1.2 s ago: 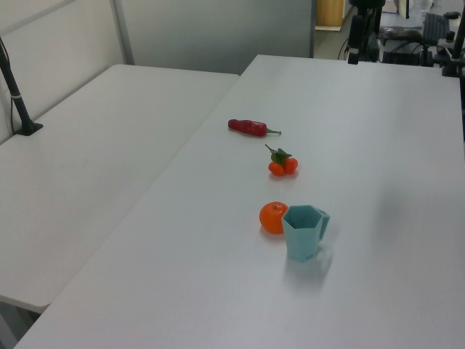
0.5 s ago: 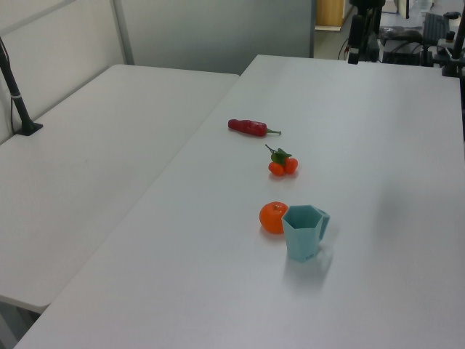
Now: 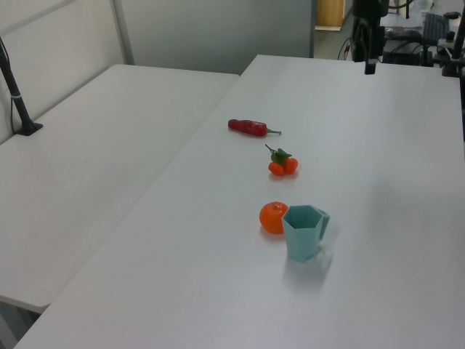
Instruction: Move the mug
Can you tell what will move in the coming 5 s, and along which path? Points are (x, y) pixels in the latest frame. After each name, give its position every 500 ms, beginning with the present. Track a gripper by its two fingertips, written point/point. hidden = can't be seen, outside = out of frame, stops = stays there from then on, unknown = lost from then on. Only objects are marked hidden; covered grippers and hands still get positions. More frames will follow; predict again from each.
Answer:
teal hexagonal mug: (304, 232) (304, 232) (304, 232) (304, 232) (304, 232) (304, 232) (303, 232) (299, 230) (295, 223) (296, 195) (318, 144)
gripper: (358, 63)/(368, 75) (361, 86)/(381, 96) (343, 114)/(365, 129) (325, 154)/(346, 171) (323, 186)/(340, 202) (320, 208)/(333, 223) (318, 217)/(328, 228) (320, 221)/(325, 227) (318, 218)/(323, 224) (317, 192)/(322, 198) (340, 138)/(343, 144)

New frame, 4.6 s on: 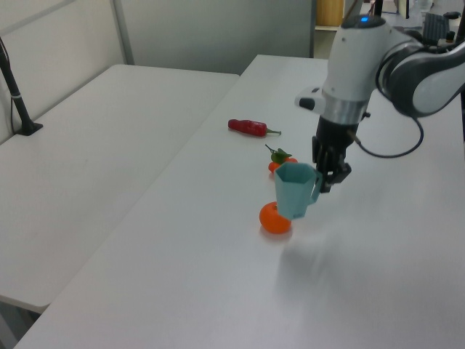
teal hexagonal mug: (296, 190) (322, 136) (345, 98) (359, 92) (357, 111) (354, 123) (354, 129) stops
gripper: (319, 185)/(323, 191) (345, 129)/(347, 135) (371, 92)/(373, 96) (390, 84)/(391, 87) (380, 111)/(381, 115) (377, 125)/(377, 129) (376, 128)/(377, 133) (381, 121)/(383, 136) (384, 93)/(381, 106) (382, 49)/(372, 60) (369, 42)/(359, 52)

